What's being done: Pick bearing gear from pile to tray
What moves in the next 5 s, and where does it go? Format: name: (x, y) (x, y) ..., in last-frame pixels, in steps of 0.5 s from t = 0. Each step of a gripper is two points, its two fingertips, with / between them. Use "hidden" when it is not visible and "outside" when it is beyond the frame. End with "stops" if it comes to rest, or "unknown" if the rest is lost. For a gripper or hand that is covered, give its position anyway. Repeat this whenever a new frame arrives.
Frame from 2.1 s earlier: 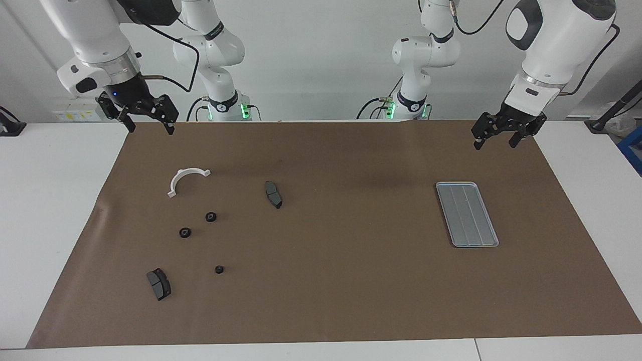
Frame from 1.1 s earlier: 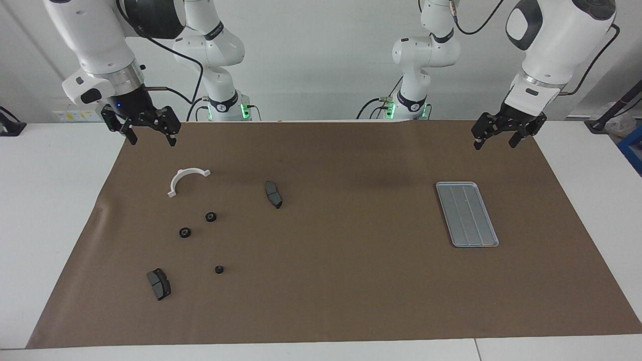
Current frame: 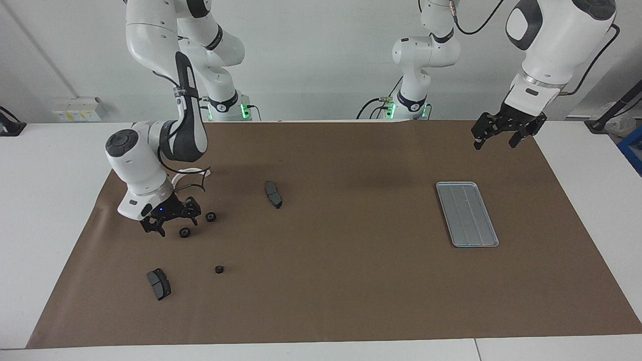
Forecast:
black bearing gear: (185, 233) (185, 233) (182, 234) (188, 232) (224, 214) (295, 199) (336, 195) (348, 198) stops
robot's left gripper: (480, 146)/(512, 144) (480, 146)/(512, 144) (480, 146)/(512, 144) (480, 146)/(512, 144) (480, 146)/(512, 144) (479, 146)/(512, 144) (478, 147)/(511, 145) (476, 149)/(509, 148) (439, 163)/(472, 162) (382, 187)/(413, 185) (341, 199)/(369, 196)
robot's right gripper: (164, 234)/(194, 224) (169, 236)/(197, 226) (174, 236)/(188, 232) (182, 233)/(193, 230) (213, 213)/(224, 211) (289, 197)/(300, 197) (332, 193)/(342, 193) (344, 197)/(354, 197) (328, 199)/(355, 199) (260, 219)/(291, 220) (210, 247)/(242, 247)

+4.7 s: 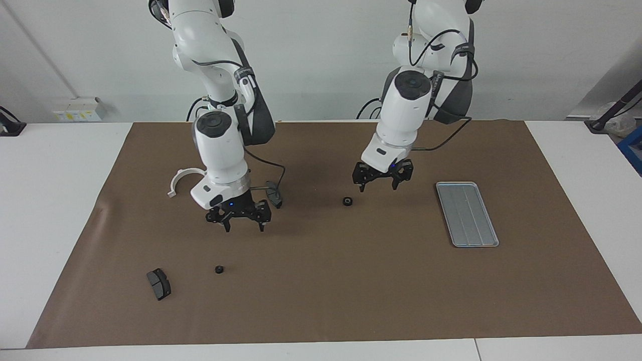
black bearing gear: (347, 202) (347, 202) (347, 202) (347, 202) (347, 201) (353, 204) (396, 211) (450, 212) (463, 212) stops
small black bearing gear: (219, 270) (219, 270) (219, 270) (219, 270) (220, 269) (220, 268) (226, 252) (268, 222) (326, 206) (352, 202) (351, 202)
robot's left gripper: (363, 190)/(393, 188) (336, 203)/(363, 199) (336, 203)/(361, 199) (335, 202)/(355, 199) (339, 202)/(352, 200) (342, 203)/(351, 201) (391, 213)/(401, 210) (456, 213)/(466, 212) (454, 209)/(467, 209) (451, 211)/(476, 210) (413, 213)/(435, 211)
robot's right gripper: (229, 231)/(260, 230) (212, 262)/(244, 261) (197, 273)/(229, 270) (207, 272)/(225, 270) (209, 271)/(226, 269) (217, 270)/(225, 270) (214, 258)/(222, 257) (263, 223)/(271, 222) (332, 205)/(340, 206) (350, 204)/(356, 204) (340, 200)/(359, 202)

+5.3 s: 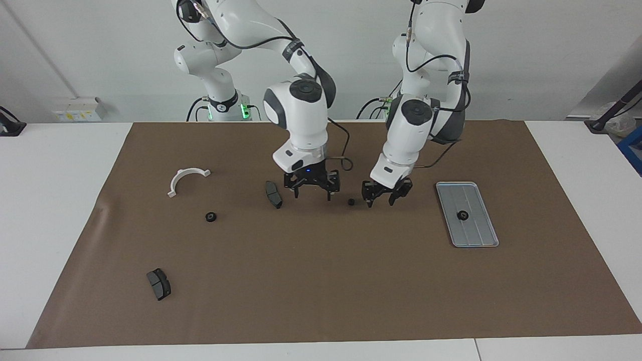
small black bearing gear: (351, 202) (351, 202) (351, 202) (352, 202) (369, 206) (416, 212) (446, 205) stops
black bearing gear: (211, 217) (211, 217) (211, 217) (211, 217) (211, 217) (212, 216) (215, 215) (238, 204) (292, 191) (330, 191) (340, 194)
robot's left gripper: (371, 206)/(392, 204) (346, 204)/(362, 203) (344, 204)/(358, 203) (348, 204)/(355, 204) (356, 209)/(363, 208) (427, 217)/(434, 216) (454, 208)/(461, 209) (443, 200)/(458, 201) (439, 203)/(467, 204) (412, 207)/(439, 204) (389, 212)/(414, 208)
robot's right gripper: (300, 197)/(329, 200) (221, 208)/(254, 204) (186, 223)/(215, 212) (195, 219)/(222, 207) (199, 217)/(220, 208) (203, 217)/(217, 211) (210, 216)/(218, 213) (225, 202)/(234, 199) (290, 187)/(299, 187) (328, 189)/(337, 189) (335, 194)/(349, 193)

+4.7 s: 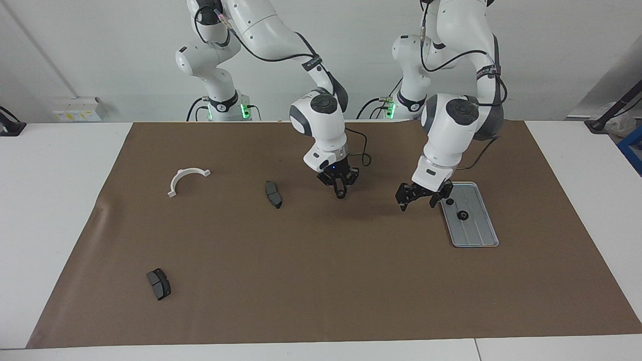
black bearing gear: (340, 194) (341, 195) (341, 196) (341, 196) (341, 196) (341, 196) (363, 203) (422, 207) (462, 199) (471, 199) (471, 203)
robot's left gripper: (405, 209)/(431, 206) (378, 212)/(402, 208) (342, 211)/(363, 209) (335, 204)/(352, 203) (335, 200)/(351, 199) (337, 198)/(346, 197) (348, 204)/(358, 203) (428, 210)/(437, 209) (463, 198)/(473, 198) (464, 194)/(487, 196) (484, 175)/(515, 178)
robot's right gripper: (337, 192)/(345, 192) (329, 193)/(351, 193) (269, 197)/(299, 197) (190, 191)/(221, 193) (141, 160)/(175, 161) (128, 128)/(164, 129) (128, 127)/(164, 128) (131, 129)/(167, 130) (140, 129)/(176, 131) stops

